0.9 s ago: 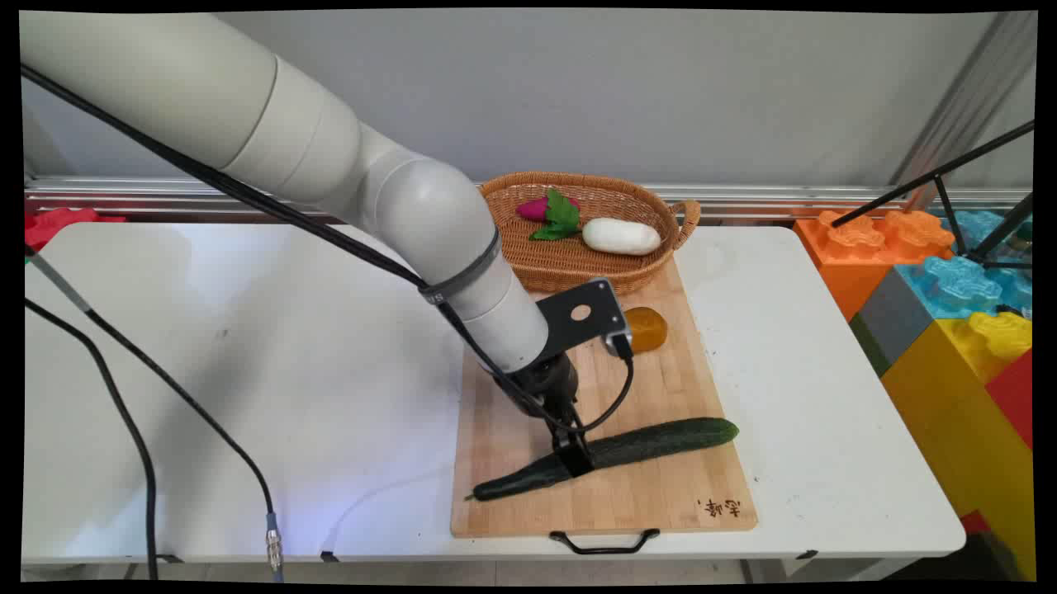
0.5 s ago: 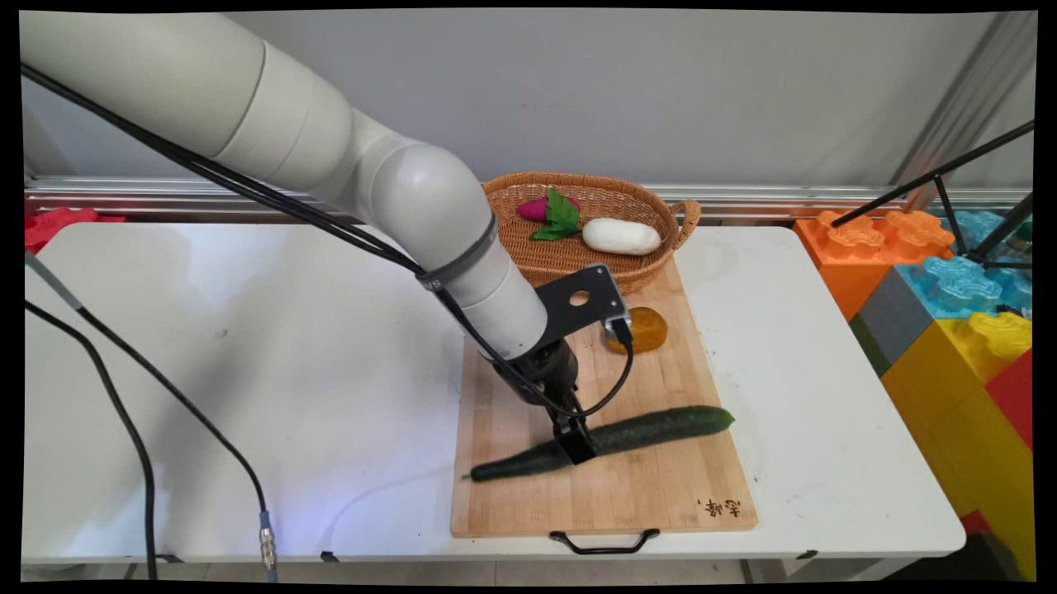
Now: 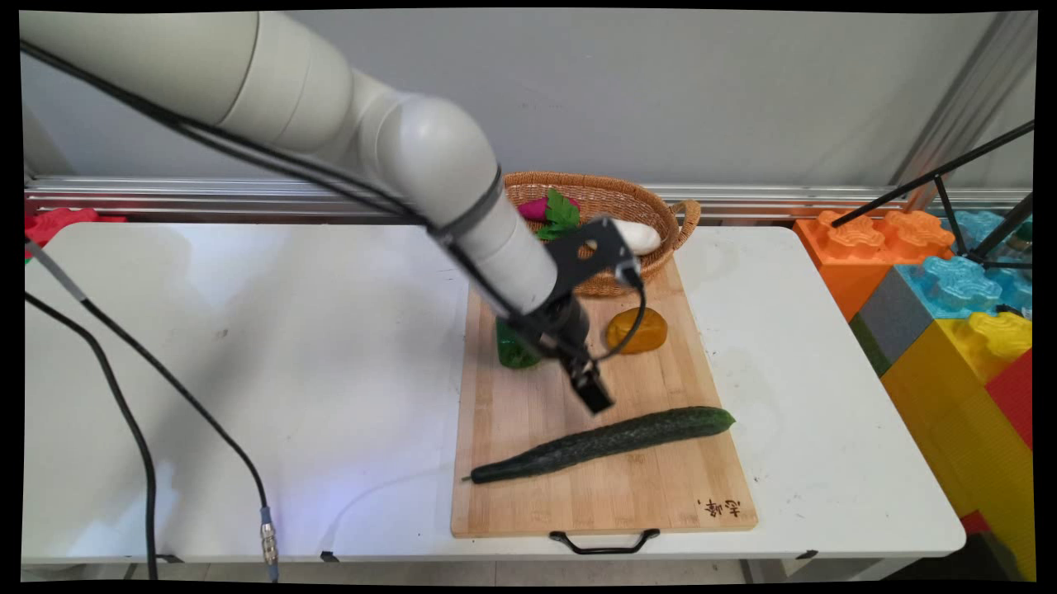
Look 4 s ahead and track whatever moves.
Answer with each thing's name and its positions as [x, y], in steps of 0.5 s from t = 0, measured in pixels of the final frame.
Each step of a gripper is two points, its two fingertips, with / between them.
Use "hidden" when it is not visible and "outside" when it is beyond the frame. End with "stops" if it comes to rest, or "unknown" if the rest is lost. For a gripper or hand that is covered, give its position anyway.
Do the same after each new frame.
yellow-brown potato: [636, 330] [636, 330] [636, 330] [637, 329] [646, 318] [609, 257] [573, 195] [548, 189] [527, 209]
black robot gripper: [601, 409]/[586, 373] [630, 350]/[613, 318] [641, 348]/[624, 317] [638, 351]/[627, 324] [647, 337]/[636, 314] [614, 272]/[603, 250] [580, 207]/[570, 187] [553, 198]/[545, 179] [537, 210]/[529, 193]

